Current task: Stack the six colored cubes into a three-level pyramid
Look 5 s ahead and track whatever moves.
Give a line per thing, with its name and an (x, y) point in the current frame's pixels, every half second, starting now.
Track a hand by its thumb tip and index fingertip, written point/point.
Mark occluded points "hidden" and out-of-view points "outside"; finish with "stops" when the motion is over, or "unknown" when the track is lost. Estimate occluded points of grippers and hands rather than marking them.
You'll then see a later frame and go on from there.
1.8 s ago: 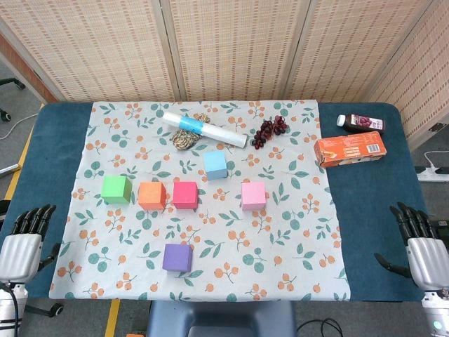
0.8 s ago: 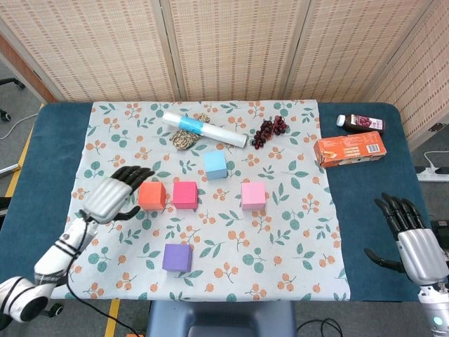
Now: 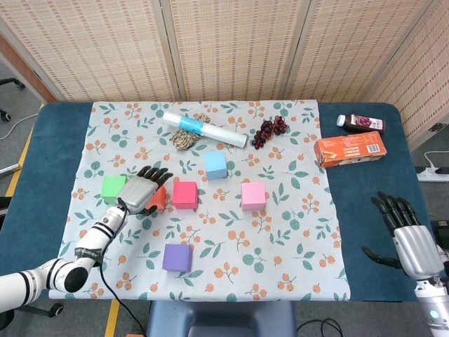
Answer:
orange cube: (152, 196) (152, 196) (152, 196) (152, 196) (159, 194) (162, 194) (164, 194) stops
left hand: (156, 207)/(173, 174) (152, 208)/(166, 175) (148, 208)/(160, 176) (151, 207)/(161, 174) (158, 205)/(169, 173) (163, 204)/(174, 173) (165, 205)/(177, 174) (166, 205)/(179, 174) stops
right hand: (363, 248)/(372, 198) (367, 244)/(377, 194) (367, 242)/(376, 192) (367, 244)/(375, 193) (370, 244)/(380, 194) (373, 244)/(384, 194) (374, 244)/(386, 194) (376, 245)/(389, 195) stops

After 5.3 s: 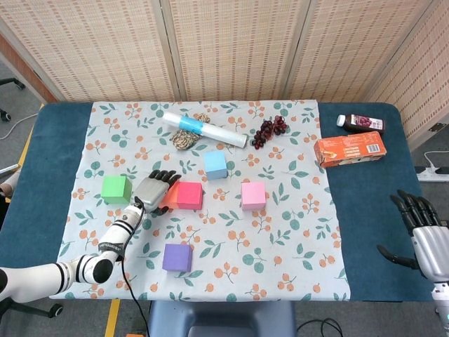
pink cube: (253, 196) (253, 196) (253, 196) (253, 196) (253, 196) (242, 195) (225, 195) (217, 195) stops
left hand: (168, 208)/(180, 176) (144, 200)/(153, 164) (110, 216)/(116, 180) (109, 224)/(116, 188) (110, 228)/(116, 191) (111, 228)/(117, 191) (112, 229)/(118, 191) (111, 229)/(117, 191) stops
right hand: (378, 246)/(391, 196) (349, 237)/(351, 186) (291, 216)/(281, 173) (273, 211)/(263, 171) (261, 209)/(251, 172) (247, 206)/(236, 174) (230, 206)/(219, 173) (222, 206)/(211, 173) (221, 207)/(210, 172) (227, 210)/(213, 172) (235, 201)/(219, 163)

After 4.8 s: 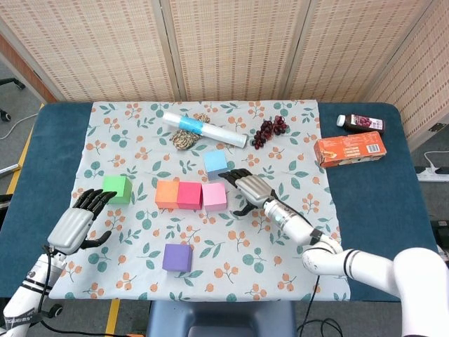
light blue cube: (215, 165) (215, 165) (215, 165) (217, 166) (229, 150) (274, 160) (306, 166) (311, 165) stops
left hand: (110, 232)/(116, 193) (110, 233)/(116, 194) (102, 235)/(105, 196) (99, 237)/(102, 197) (99, 239)/(102, 199) (103, 242)/(107, 202) (105, 245)/(110, 204) (104, 246)/(108, 205) (102, 247)/(106, 206) stops
right hand: (234, 212)/(219, 175) (236, 184)/(220, 146) (227, 176)/(215, 140) (220, 176)/(212, 150) (232, 159)/(224, 133) (272, 175)/(261, 141) (282, 193)/(267, 154) (247, 206)/(232, 167) (226, 209)/(213, 170) (219, 208)/(207, 171) (216, 207)/(204, 174)

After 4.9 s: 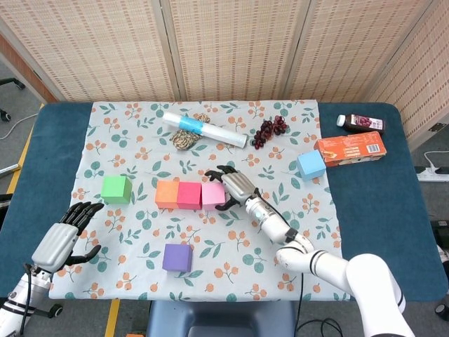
left hand: (100, 246)/(103, 205) (100, 246)/(103, 205) (100, 246)/(104, 206) (101, 247)/(104, 206) (101, 247)/(105, 206) (102, 247)/(106, 206) (102, 248)/(106, 207) (102, 248)/(106, 207) (102, 248)/(106, 207) (104, 245)/(110, 205) (107, 227)/(114, 188)
right hand: (216, 207)/(205, 174) (213, 207)/(203, 174) (213, 208)/(202, 175) (213, 208)/(202, 177) (213, 208)/(203, 180) (212, 207)/(203, 181) (211, 207)/(202, 180) (211, 207)/(202, 180) (211, 207)/(201, 176) (213, 207)/(201, 168) (258, 200)/(248, 155)

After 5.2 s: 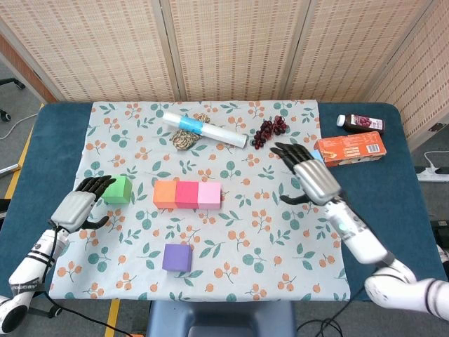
green cube: (116, 190) (116, 190) (116, 190) (121, 187) (139, 180) (161, 180) (171, 185) stops
left hand: (108, 218)/(115, 180) (112, 208)/(122, 173) (113, 200)/(122, 168) (120, 197)/(127, 167) (138, 191)/(144, 163) (160, 191)/(169, 162) (171, 197)/(180, 167) (175, 199)/(184, 167) stops
right hand: (281, 197)/(271, 149) (318, 217)/(313, 167) (324, 224)/(321, 174) (325, 225)/(324, 175) (330, 227)/(332, 176) (335, 229)/(339, 178) stops

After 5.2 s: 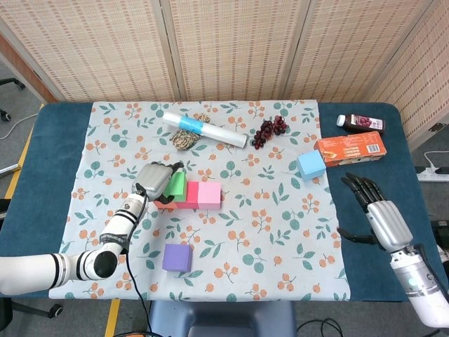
light blue cube: (311, 165) (311, 165) (311, 165) (311, 165) (311, 165) (311, 165) (311, 165) (311, 165) (310, 166) (297, 174) (280, 184)
left hand: (173, 197)/(183, 165) (174, 197)/(184, 161) (173, 198)/(184, 163) (172, 199)/(184, 163) (160, 193)/(167, 154) (121, 197)/(123, 157) (107, 214)/(107, 174) (104, 220)/(103, 180) (103, 222)/(100, 183) (101, 224)/(98, 184) (100, 225)/(98, 185)
right hand: (337, 229)/(342, 178) (338, 229)/(342, 178) (339, 230)/(343, 179) (341, 231)/(345, 179) (342, 226)/(347, 176) (336, 211)/(337, 163) (332, 188)/(327, 143) (322, 179)/(315, 140) (315, 178)/(307, 145) (300, 185)/(295, 159) (284, 195)/(279, 168)

